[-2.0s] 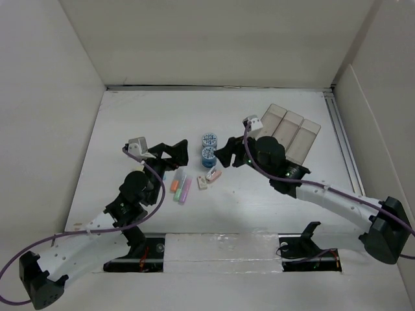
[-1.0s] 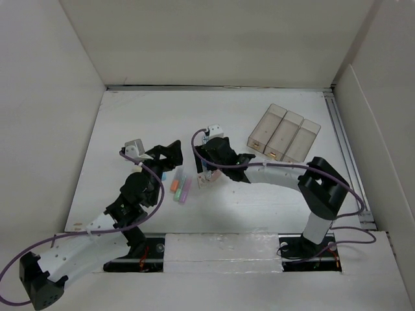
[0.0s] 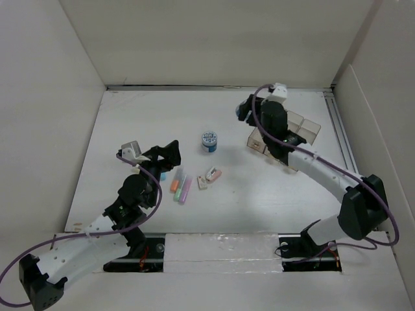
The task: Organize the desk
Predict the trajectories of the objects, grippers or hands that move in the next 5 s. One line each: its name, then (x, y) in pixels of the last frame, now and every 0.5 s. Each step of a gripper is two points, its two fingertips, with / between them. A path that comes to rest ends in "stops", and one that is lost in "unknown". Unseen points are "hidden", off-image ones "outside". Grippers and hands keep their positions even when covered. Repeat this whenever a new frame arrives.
blue round jar: (241, 111) (267, 116) (274, 113) (291, 115) (290, 122) (287, 127) (288, 127) (289, 126) (289, 126) (289, 126) hidden
blue round jar: (209, 142) (209, 142) (209, 142) (209, 142) (209, 142) (209, 142) (209, 142) (209, 142) (210, 141) (242, 133) (284, 132)
robot's left gripper: (158, 145)/(176, 140) (159, 145)/(177, 140) (159, 146)/(178, 140) (160, 146)/(178, 141) (160, 146)/(179, 141) (160, 145)/(179, 141) (152, 147)/(163, 142) (151, 149)/(165, 142) (151, 149)/(165, 142) (152, 149)/(166, 142) (155, 149)/(170, 143)
robot's right gripper: (241, 106)/(256, 109) (266, 108)/(280, 114) (273, 106)/(285, 112) (293, 107)/(305, 116) (291, 114)/(303, 123) (290, 111)/(303, 122) (215, 119)/(232, 117) (203, 140)/(221, 135) (202, 137)/(216, 133) (233, 128)/(248, 129) (283, 125)/(296, 133)

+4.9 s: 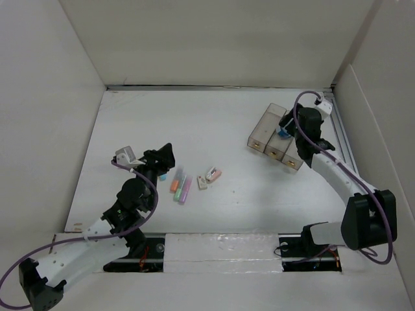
blue round jar: (285, 130) (282, 139) (279, 144) stops
pink mini stapler: (213, 174) (213, 174) (213, 174) hidden hidden (213, 174) (227, 161) (259, 137) (263, 136) stops
robot's right gripper: (285, 117)/(297, 125) (281, 130)/(294, 138) (270, 124)/(286, 132) (207, 165)/(219, 163) (203, 179)/(220, 177) (207, 170)/(219, 170) (215, 168)/(221, 168) (263, 124)/(269, 126) (261, 120)/(276, 127) (205, 158)/(218, 156) (199, 184)/(212, 180)

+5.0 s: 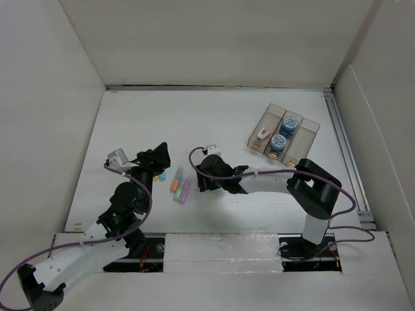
purple highlighter: (185, 190) (185, 190) (185, 190) (185, 190) (185, 190) (185, 190) hidden hidden hidden (290, 130) hidden
robot's left gripper: (150, 149)/(164, 142) (150, 149)/(164, 142) (155, 150)/(171, 143) (164, 148)/(182, 142) (179, 161)/(191, 158) (179, 191)/(191, 188) (179, 197)/(191, 195) (186, 195)/(192, 194) (203, 191)/(208, 191) (266, 143)/(271, 144) (304, 133)/(309, 134)
robot's right gripper: (199, 184)/(211, 181) (204, 176)/(210, 175) (257, 122)/(262, 124) (259, 120)/(272, 127) (245, 139)/(246, 139) (240, 148)/(245, 149) (237, 150)/(243, 151) (238, 149)/(245, 150) (259, 138)/(268, 139) (312, 117)/(312, 117) (305, 118)/(305, 118)

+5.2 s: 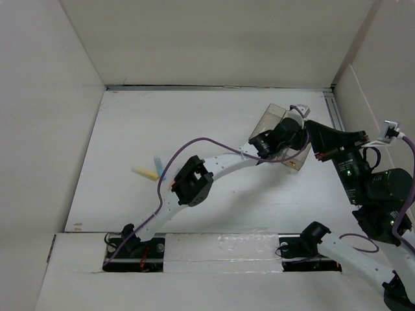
robot's left gripper: (305, 138)/(309, 139) (301, 143)/(306, 144) (292, 141)/(303, 146) (206, 147)/(214, 147) (179, 188)/(188, 186) (171, 194)/(181, 190) (171, 193)/(184, 190) (170, 189)/(182, 186) (174, 187)/(186, 184) (181, 188)/(187, 187) (193, 186)/(198, 185)
robot's right gripper: (306, 119)/(306, 119) (306, 121)/(306, 121) (308, 124)/(308, 124) (272, 139)/(272, 139) (254, 146)/(256, 146) (254, 149)/(256, 149) (254, 149)/(256, 149) (254, 149)/(256, 149) (254, 149)/(256, 149) (254, 149)/(258, 148) (258, 146)/(263, 145)

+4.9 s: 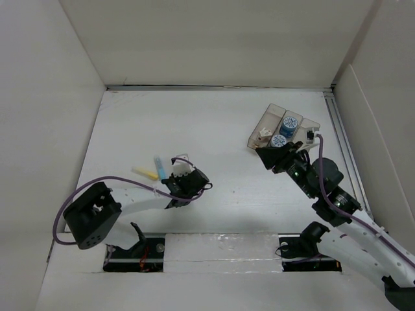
robot's left gripper: (184, 188)/(189, 187) (241, 159)/(246, 159) (304, 138)/(309, 139) (301, 140)/(308, 141) (286, 142)/(298, 145) (200, 146)/(213, 144) (171, 172)/(185, 167) (168, 177)/(181, 174) (173, 176)/(179, 174) (203, 166)/(208, 165) (296, 134)/(301, 135)
robot's right gripper: (256, 148)/(261, 147) (275, 130)/(278, 130) (290, 122)/(290, 122) (292, 124)/(292, 124) (293, 125)/(293, 125) (274, 133)/(277, 133) (265, 139)/(270, 139) (268, 140)/(273, 139) (268, 140)/(273, 139) (267, 138)/(273, 138) (282, 128)/(286, 127)

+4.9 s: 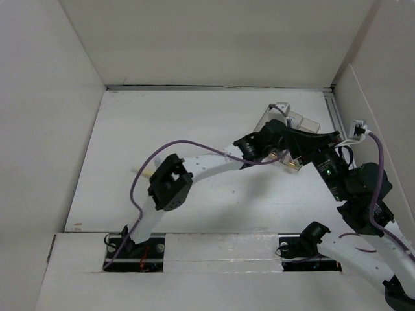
blue highlighter: (160, 168) (160, 168) (160, 168) (160, 168) (160, 168) (162, 168) (184, 161) hidden (302, 145) (299, 148) hidden
robot's left gripper: (288, 136)/(293, 136) (298, 139)/(310, 141) (259, 128)/(272, 130) (152, 148)/(160, 141) (135, 174)/(145, 161) (130, 170)/(138, 157) (131, 169)/(139, 156) (153, 164)/(166, 153) (159, 162)/(172, 152) (154, 167)/(168, 158) (144, 183)/(159, 169)
robot's right gripper: (281, 128)/(285, 127) (284, 128)/(288, 127) (282, 127)/(282, 127) (190, 149)/(198, 147) (153, 167)/(163, 163) (157, 167)/(165, 164) (170, 169)/(174, 167) (255, 116)/(259, 117) (297, 136)/(300, 139) (299, 139)/(305, 145) (292, 130)/(292, 130)

